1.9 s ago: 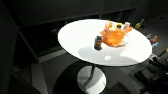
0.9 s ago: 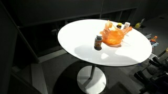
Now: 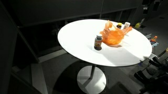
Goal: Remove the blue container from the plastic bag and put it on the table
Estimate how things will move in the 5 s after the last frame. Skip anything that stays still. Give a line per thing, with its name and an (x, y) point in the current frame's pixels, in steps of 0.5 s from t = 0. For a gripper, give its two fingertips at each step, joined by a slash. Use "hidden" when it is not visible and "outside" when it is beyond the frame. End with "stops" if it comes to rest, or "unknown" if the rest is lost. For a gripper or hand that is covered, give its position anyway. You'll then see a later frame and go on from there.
gripper: (155, 12)/(146, 15) (151, 13)/(141, 16) (151, 16)/(141, 19) (144, 23)/(135, 25) (138, 26)/(129, 29) (134, 26)/(126, 29) (130, 26)/(122, 29) (128, 26)/(120, 29) (127, 26)/(119, 29) (122, 27)/(114, 30) (118, 27)/(111, 30)

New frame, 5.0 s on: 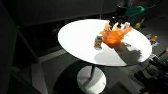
blue carton: hidden hidden hidden hidden hidden hidden hidden (116, 35) (119, 30) (117, 25) (116, 24)
orange plastic bag: (114, 35) (114, 35) (114, 35) (114, 35) (114, 35) (115, 36) (115, 36) (117, 37) stops
gripper: (118, 27)/(111, 30) (116, 27)/(109, 29) (114, 29)/(107, 30) (113, 29)/(105, 30) (112, 31)/(104, 32) (110, 32)/(105, 32) (112, 33)/(108, 33) (120, 34)/(115, 35) (122, 27)/(118, 29) (120, 20)/(116, 22) (119, 21)/(115, 23)

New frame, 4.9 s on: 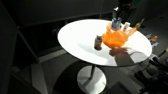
blue carton: (116, 24) (115, 22) (111, 22) (107, 21) (104, 24) (102, 29) (100, 34) (98, 37) (97, 38) (97, 38) (98, 39)
gray bottle with orange label: (98, 41) (98, 41) (98, 41) (98, 41) (98, 41) (98, 42) (98, 42) (97, 44) (96, 46) stops
gripper: (119, 21)/(115, 22) (118, 19)/(114, 22) (114, 16)/(111, 19) (111, 16)/(108, 19) (106, 19)/(103, 22) (101, 25)/(99, 27) (101, 30)/(99, 33) (102, 33)/(100, 35) (99, 34)/(97, 37) (99, 34)/(97, 37) (101, 35)/(99, 38)

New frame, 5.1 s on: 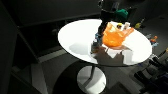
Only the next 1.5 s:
gripper: (101, 36)/(99, 38) (101, 36)/(99, 39) (104, 33)/(100, 38) (110, 27)/(104, 31)

